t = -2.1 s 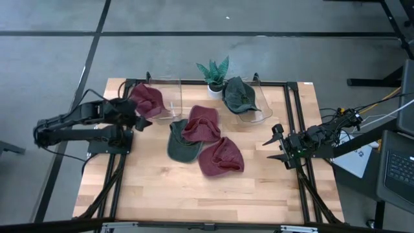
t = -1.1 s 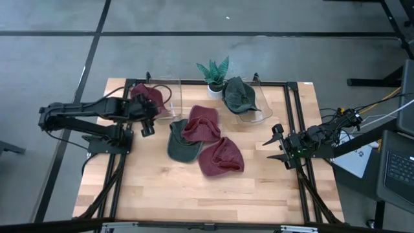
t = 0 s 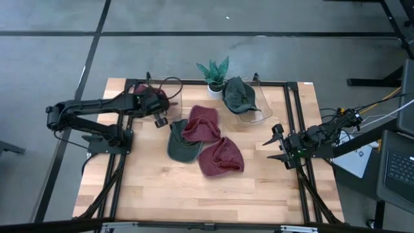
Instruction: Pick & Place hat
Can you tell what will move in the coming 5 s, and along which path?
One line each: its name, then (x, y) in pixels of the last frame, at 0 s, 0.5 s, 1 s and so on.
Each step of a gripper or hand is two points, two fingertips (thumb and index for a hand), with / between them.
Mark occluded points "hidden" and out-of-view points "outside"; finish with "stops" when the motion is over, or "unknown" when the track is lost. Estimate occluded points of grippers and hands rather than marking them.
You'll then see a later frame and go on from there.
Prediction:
maroon cap: (149, 101) (160, 106) (156, 102) (154, 100) (157, 101) stops
robot's left gripper: (163, 105)/(164, 105) (171, 116)/(171, 116) (157, 111)/(157, 111) (157, 110)/(157, 110) (161, 111)/(161, 112) (161, 102)/(161, 109) (148, 94)/(153, 100) (146, 89)/(150, 95) (142, 85)/(147, 91) (138, 86)/(142, 92) (141, 88)/(145, 93)

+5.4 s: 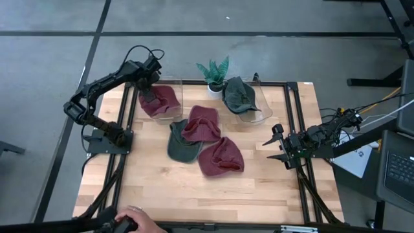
maroon cap: (158, 100) (162, 97) (164, 96) stops
human hand: (129, 232)/(116, 219) (111, 231)/(125, 225) (114, 227)/(129, 228) outside outside outside outside outside outside outside outside
robot's left gripper: (145, 88)/(145, 88) (154, 82)/(154, 82) (157, 81)/(159, 85) (162, 76)/(165, 83) (181, 105)/(183, 113) (187, 128)/(186, 137) (195, 152)/(192, 160) (205, 173)/(202, 180) (214, 175)/(213, 183) (216, 170)/(217, 178) (208, 175)/(208, 180)

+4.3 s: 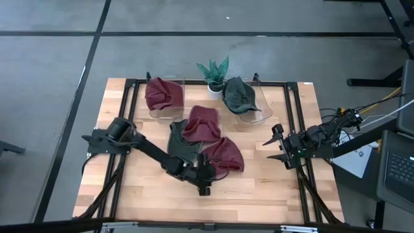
maroon cap: (222, 159) (221, 158) (214, 170) (198, 178) (189, 186) stops
robot's left gripper: (217, 170)/(217, 178) (212, 169)/(213, 177) (198, 178)/(198, 179) (181, 173)/(180, 173) (177, 162)/(172, 166) (172, 168)/(172, 177) (166, 200)/(170, 205) (171, 205)/(176, 209) (171, 203)/(176, 207) (173, 197)/(180, 202) (175, 199)/(179, 202)

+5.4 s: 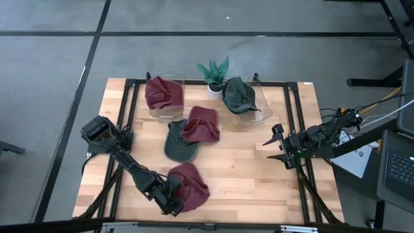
maroon cap: (188, 187) (178, 187) (173, 184) (172, 181) (172, 180) (172, 180) (172, 180) (173, 179) (173, 179) (173, 178) (169, 173)
robot's left gripper: (174, 203)/(174, 203) (159, 188)/(159, 188) (160, 170)/(158, 172) (159, 164)/(160, 174) (157, 181)/(160, 189) (154, 179)/(156, 188) (154, 179)/(157, 188) (156, 181)/(158, 186) (159, 182)/(159, 183) (162, 179)/(162, 179) (160, 175)/(160, 175)

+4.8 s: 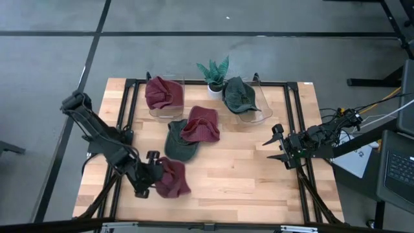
maroon cap: (170, 177) (168, 166) (173, 144) (178, 111) (171, 92) (168, 85) (169, 86) (167, 89) (166, 93) (165, 95) (165, 96)
robot's left gripper: (161, 179)/(161, 179) (160, 166)/(160, 166) (167, 143)/(167, 143) (171, 111)/(171, 111) (162, 91)/(162, 92) (160, 83)/(160, 84) (169, 81)/(169, 81) (166, 88)/(166, 89) (160, 96)/(160, 97) (159, 97)/(159, 99) (152, 102)/(153, 103)

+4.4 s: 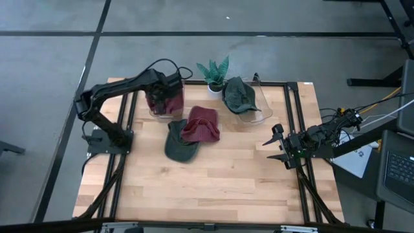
robot's left gripper: (159, 97)/(159, 98) (154, 101)/(154, 102) (150, 96)/(150, 97) (152, 95)/(153, 101) (152, 90)/(155, 100) (160, 86)/(162, 97) (184, 111)/(181, 123) (201, 134)/(196, 144) (204, 134)/(200, 144) (205, 128)/(202, 138) (206, 131)/(204, 141)

